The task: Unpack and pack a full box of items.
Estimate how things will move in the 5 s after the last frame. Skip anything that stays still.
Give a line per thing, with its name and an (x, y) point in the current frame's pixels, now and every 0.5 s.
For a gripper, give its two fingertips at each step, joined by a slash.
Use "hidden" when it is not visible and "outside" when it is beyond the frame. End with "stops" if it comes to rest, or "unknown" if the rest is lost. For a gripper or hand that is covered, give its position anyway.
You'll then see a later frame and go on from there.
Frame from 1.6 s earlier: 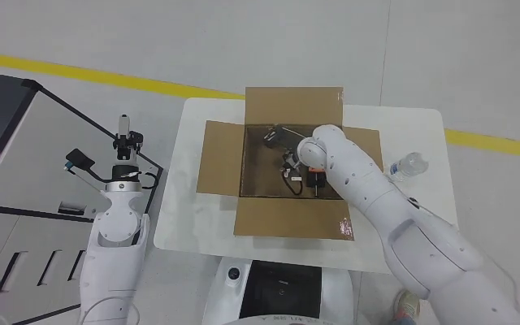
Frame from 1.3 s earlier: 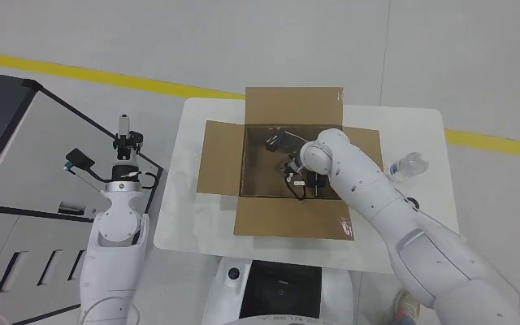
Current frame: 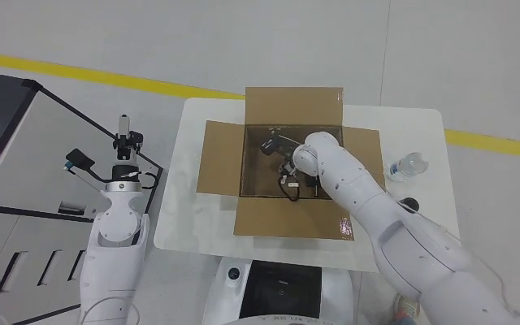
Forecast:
round metal flange: (288, 162) (286, 162) (290, 165) (324, 166) (374, 164) (397, 187) (392, 194) stops
robot's right gripper: (282, 171)/(286, 167) (280, 163)/(284, 159) (282, 162)/(286, 158) (310, 162)/(316, 158) (369, 158)/(377, 155) (404, 187)/(412, 185) (383, 195)/(391, 194) (394, 193)/(402, 192) stops

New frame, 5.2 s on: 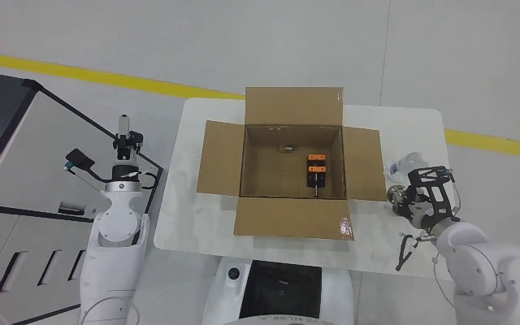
round metal flange: (396, 194) (393, 205) (391, 216) (389, 227) stops
robot's right gripper: (394, 193)/(402, 192) (404, 197)/(412, 197) (406, 227)/(414, 227) (386, 225)/(393, 225) (382, 225)/(389, 225) (380, 224)/(393, 224) (411, 215)/(429, 215) (358, 177)/(376, 162) (320, 177)/(355, 146) (292, 195)/(297, 146) (286, 196)/(281, 150)

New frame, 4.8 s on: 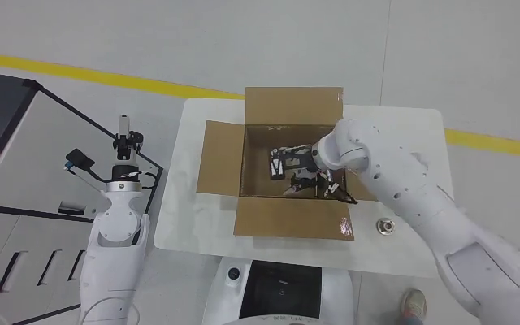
robot's left gripper: (132, 132)/(122, 115) (132, 132)/(122, 115) (132, 132)/(122, 115) (132, 132)/(122, 115) (132, 132)/(122, 115) (132, 132)/(122, 115) (132, 132)/(122, 115) (131, 127)/(124, 114) (129, 119)/(129, 119) (125, 121)/(125, 121) (121, 124)/(121, 124)
robot's right gripper: (285, 198)/(280, 152) (301, 187)/(300, 147) (292, 180)/(291, 151) (294, 183)/(291, 146) (294, 183)/(291, 146) (294, 183)/(291, 146) (294, 183)/(291, 146) (293, 179)/(292, 152) (297, 158)/(297, 158) (289, 151)/(289, 151) (287, 149)/(287, 148)

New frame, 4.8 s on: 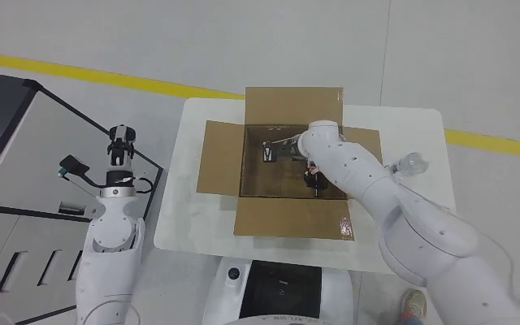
small metal fitting: hidden hidden hidden hidden (288, 148) (288, 150) (288, 160) hidden hidden hidden hidden
robot's left gripper: (121, 123)/(121, 123) (119, 124)/(119, 124) (119, 125)/(119, 125) (128, 125)/(127, 125) (136, 123)/(136, 123) (141, 122)/(141, 122) (140, 120)/(140, 120) (135, 120)/(135, 120) (129, 122)/(129, 122) stops
robot's right gripper: (288, 150)/(288, 150) (285, 150)/(285, 150) (285, 151)/(285, 151) (285, 155)/(285, 155) (289, 177)/(289, 177) (281, 194)/(280, 194) (293, 189)/(293, 189) (292, 173)/(291, 169) (299, 178)/(292, 137) (294, 177)/(291, 153) (289, 173)/(289, 155)

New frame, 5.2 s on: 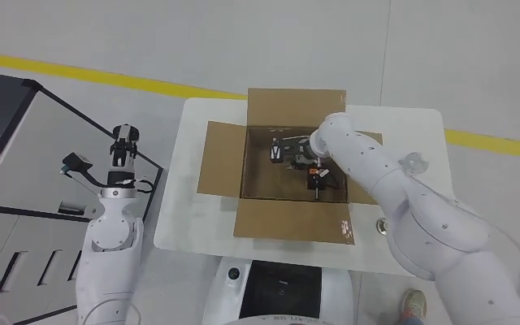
robot's left gripper: (126, 122)/(126, 122) (123, 123)/(123, 123) (121, 123)/(121, 123) (122, 124)/(121, 123) (127, 134)/(117, 122) stops
robot's right gripper: (288, 171)/(288, 152) (288, 169)/(290, 152) (286, 168)/(289, 151) (285, 173)/(289, 144) (285, 177)/(291, 140) (285, 177)/(291, 140) (283, 178)/(289, 141) (282, 175)/(287, 145) (284, 181)/(292, 147) stops

